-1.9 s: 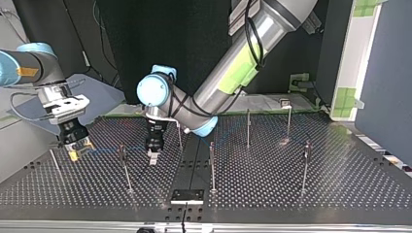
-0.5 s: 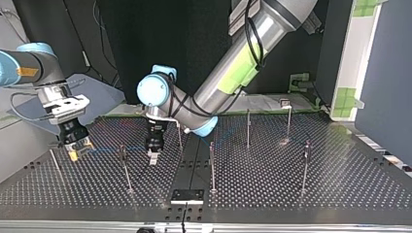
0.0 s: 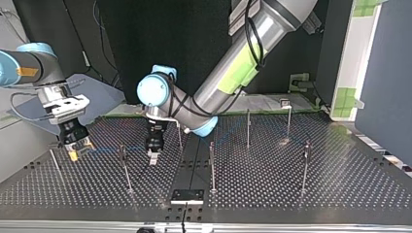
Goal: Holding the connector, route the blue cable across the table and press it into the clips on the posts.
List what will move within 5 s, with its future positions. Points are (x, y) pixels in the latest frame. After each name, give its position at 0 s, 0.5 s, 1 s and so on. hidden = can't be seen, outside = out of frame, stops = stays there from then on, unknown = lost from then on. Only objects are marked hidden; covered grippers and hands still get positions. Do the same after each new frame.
robot's left gripper: (152, 159) (152, 159) (152, 159) (152, 159) (152, 159) (152, 159) (152, 159) (152, 159) (153, 159) (152, 159) (139, 140)

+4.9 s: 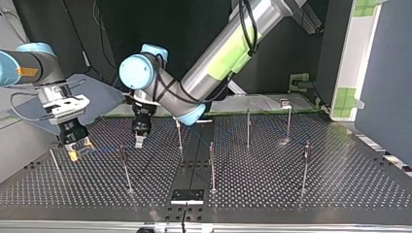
robot's left gripper: (138, 142) (139, 139) (143, 136) (154, 137) (155, 127) (162, 114) (173, 101) (195, 97) (205, 82) (213, 68) (215, 66)

